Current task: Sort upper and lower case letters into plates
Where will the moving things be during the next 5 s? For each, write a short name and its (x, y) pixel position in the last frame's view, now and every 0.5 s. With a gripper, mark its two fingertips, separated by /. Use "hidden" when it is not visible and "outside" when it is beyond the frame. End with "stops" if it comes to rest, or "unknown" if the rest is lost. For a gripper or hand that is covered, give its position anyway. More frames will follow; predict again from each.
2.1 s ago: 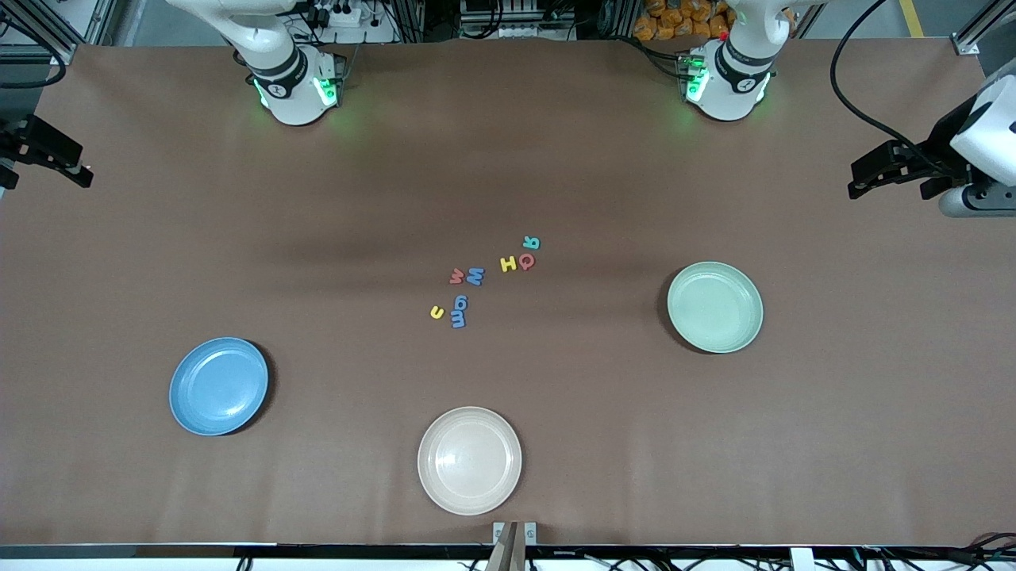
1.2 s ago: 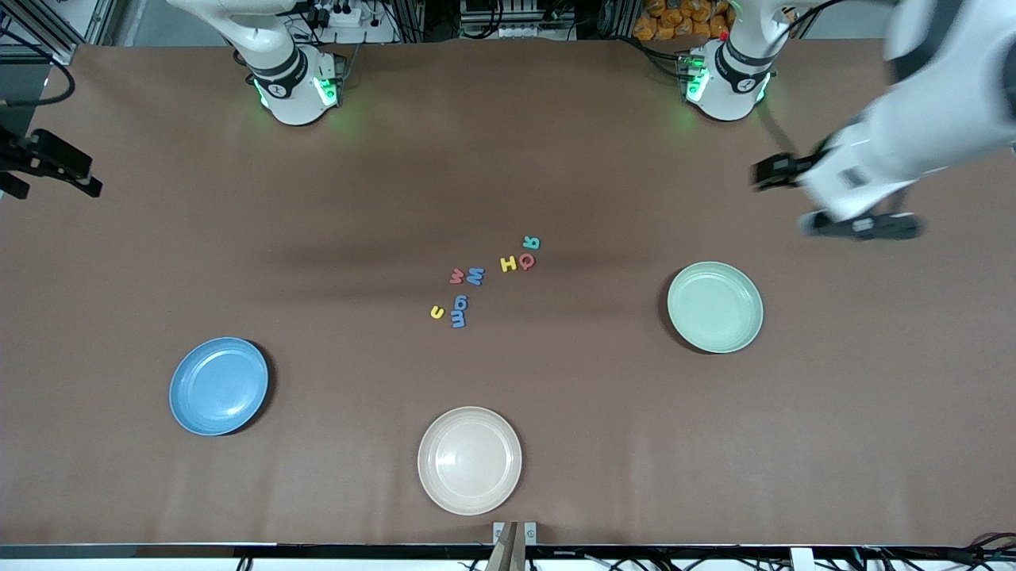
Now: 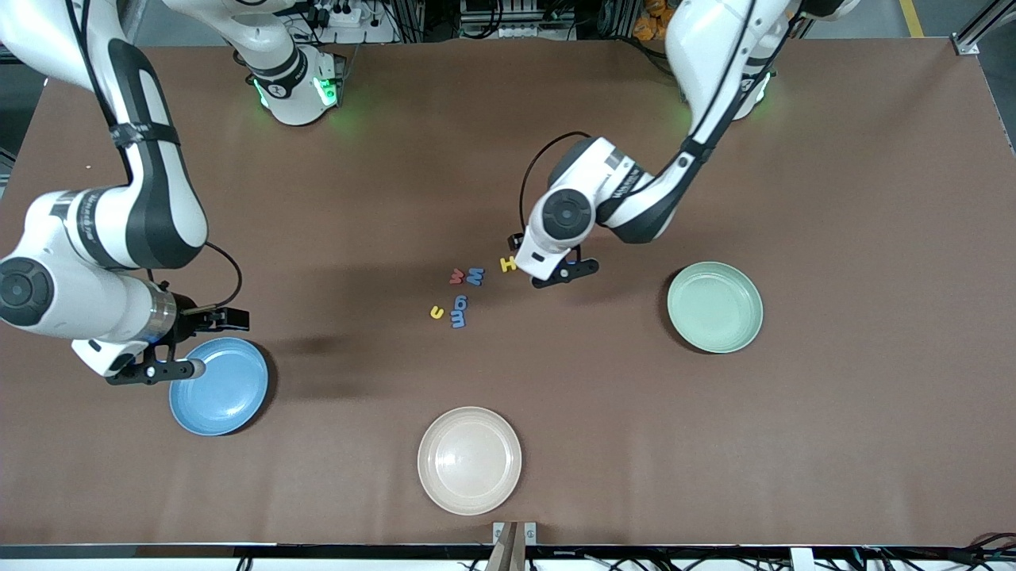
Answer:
robot's left gripper: (524, 244)/(564, 232) (501, 238)/(540, 233) (513, 241)/(551, 240) (513, 241)/(551, 243) (517, 244)/(546, 246) (518, 243)/(543, 246) (521, 244)/(536, 245) (535, 247)/(551, 247) (627, 252)/(645, 255) (675, 279)/(692, 284) (687, 292)/(706, 298)
robot's right gripper: (197, 329)/(245, 325) (199, 331)/(247, 326) (202, 333)/(249, 328) (202, 333)/(249, 329) (206, 333)/(253, 329) (207, 333)/(255, 330) (216, 334)/(263, 332) (249, 338)/(296, 337) (323, 335)/(370, 326) (410, 319)/(451, 305) (426, 329)/(465, 317)

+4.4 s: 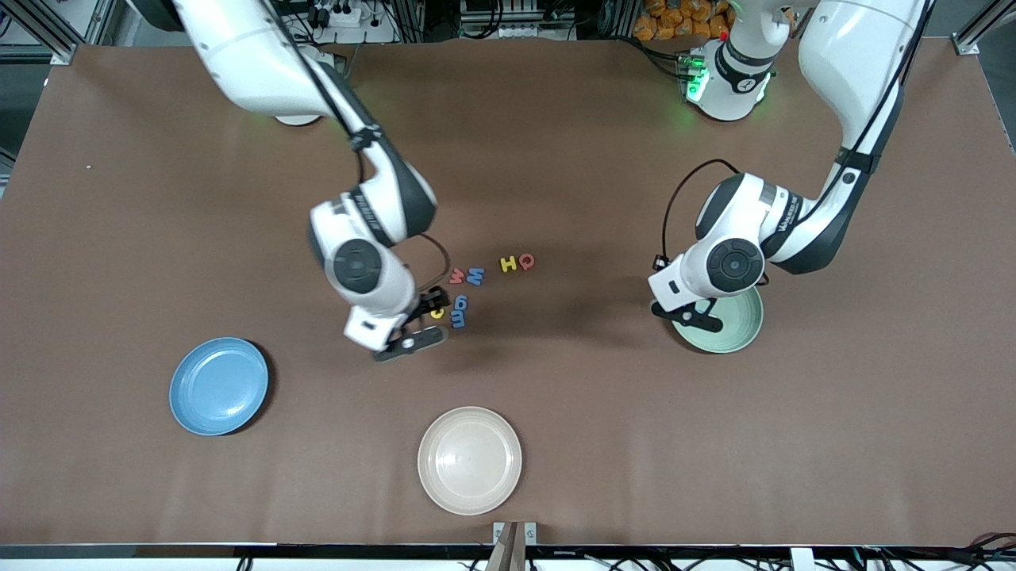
robot's left gripper: (670, 271)/(687, 275) (687, 292)/(704, 297) (674, 290)/(712, 299) (622, 283)/(665, 281) (580, 276)/(619, 262) (538, 281)/(566, 252) (514, 280)/(534, 247) (518, 278)/(537, 246) (517, 272)/(534, 245) (518, 268)/(530, 249) (521, 268)/(529, 254)
robot's right gripper: (393, 323)/(435, 308) (424, 326)/(464, 314) (428, 333)/(467, 320) (432, 329)/(471, 316) (437, 325)/(474, 313) (449, 323)/(461, 319) (417, 351)/(429, 348) (275, 387)/(288, 386) (229, 375)/(242, 374) (203, 376)/(234, 372) (220, 378)/(263, 370)

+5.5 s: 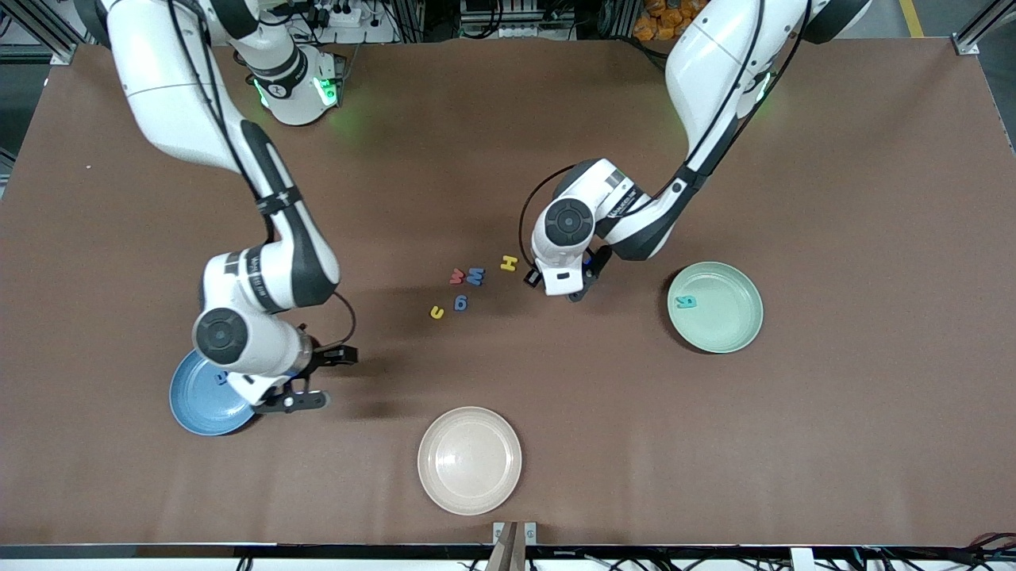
robot's left gripper: (539, 271)/(549, 257) (614, 277)/(631, 268) (663, 289)/(682, 284) (697, 297)/(717, 295) (703, 298)/(734, 296) (652, 293)/(695, 285) (565, 298)/(601, 278) (554, 306)/(585, 280) (526, 311)/(551, 280) (489, 287)/(505, 251) (496, 292)/(507, 255)
robot's right gripper: (306, 363)/(350, 359) (405, 321)/(448, 321) (449, 297)/(489, 299) (446, 297)/(486, 299) (445, 299)/(484, 302) (443, 301)/(482, 304) (443, 301)/(482, 303) (459, 302)/(470, 303) (429, 324)/(441, 325) (282, 369)/(294, 369) (212, 379)/(227, 379)

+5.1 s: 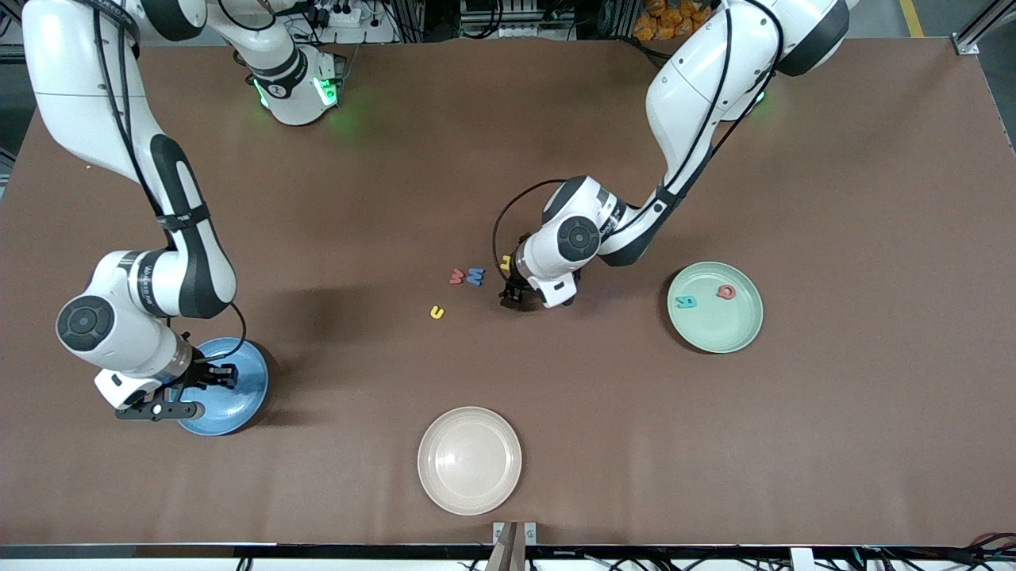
robot's left gripper: (502, 295)/(512, 259) (505, 298)/(513, 262) (507, 296)/(515, 259) (508, 288)/(511, 250) (503, 278)/(507, 240) (497, 272)/(503, 235) (500, 276)/(508, 240) (499, 273)/(505, 245) (499, 273)/(506, 246) (502, 275)/(508, 250) (504, 271)/(506, 259)
robot's right gripper: (207, 384)/(230, 383) (212, 387)/(258, 385) (238, 385)/(283, 382) (243, 382)/(288, 381) (261, 375)/(304, 383) (303, 359)/(342, 374) (337, 347)/(374, 365) (338, 347)/(375, 365) (346, 345)/(383, 362) (352, 343)/(390, 360) (357, 341)/(395, 358)

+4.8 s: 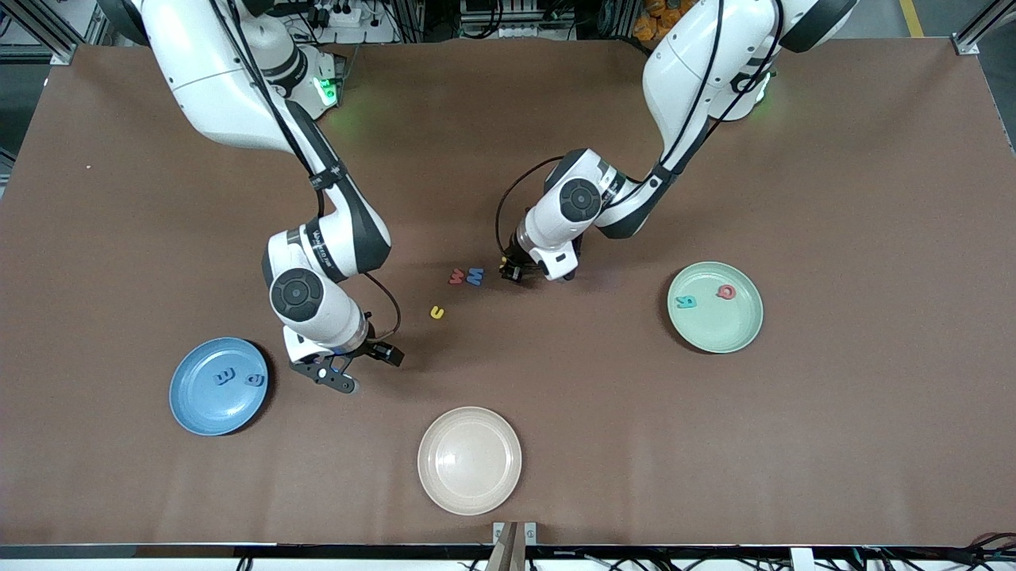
yellow letter H: (508, 263) (517, 265) (550, 269) (626, 269) (685, 265) (709, 279) (711, 287) (710, 289) hidden hidden hidden
robot's left gripper: (503, 273)/(507, 254) (504, 271)/(507, 259) (534, 286)/(538, 272) (618, 275)/(628, 264) (677, 272)/(690, 264) (712, 284)/(726, 279) (703, 286)/(719, 280) (693, 291)/(731, 276) (681, 291)/(720, 276) stops
robot's right gripper: (354, 342)/(392, 359) (359, 341)/(397, 357) (386, 329)/(424, 345) (406, 313)/(443, 327) (410, 309)/(447, 323) (422, 307)/(458, 323) (418, 307)/(454, 322) (420, 307)/(452, 321) (429, 312)/(439, 316) (424, 320)/(434, 324) (338, 362)/(349, 366)

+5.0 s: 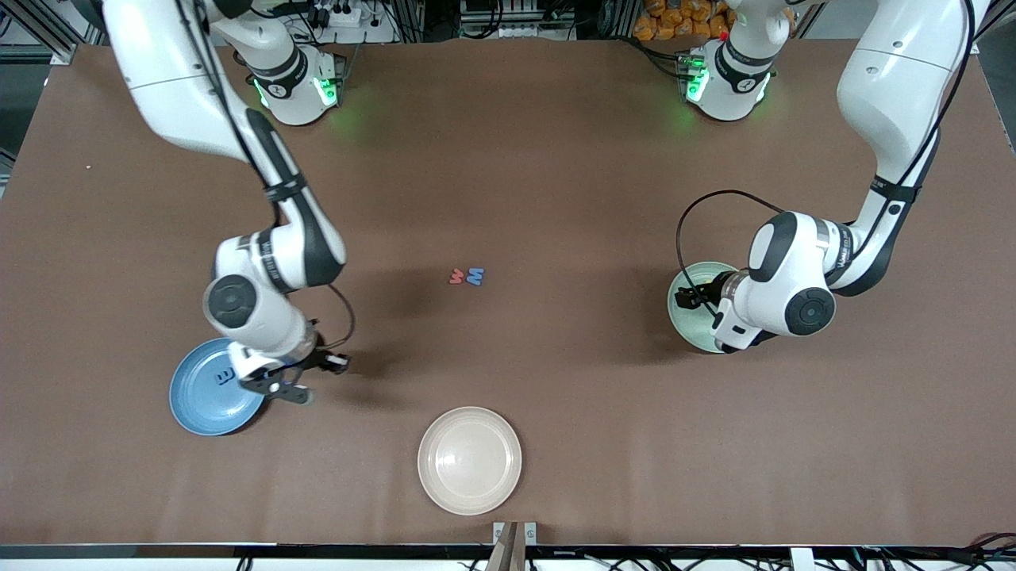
robot's left gripper: (682, 292)/(720, 277) (682, 292)/(721, 277) (682, 292)/(721, 277) (682, 293)/(720, 277) (648, 293)/(684, 275) (554, 298)/(579, 267) (506, 304)/(518, 267) (475, 295)/(486, 258) (471, 292)/(484, 255) (468, 287)/(479, 251) (465, 281)/(473, 255)
robot's right gripper: (328, 365)/(339, 368) (222, 380)/(235, 380) (172, 388)/(199, 386) (210, 389)/(256, 380) (296, 378)/(339, 361) (333, 356)/(375, 338) (276, 356)/(320, 345) (247, 359)/(291, 349) stops

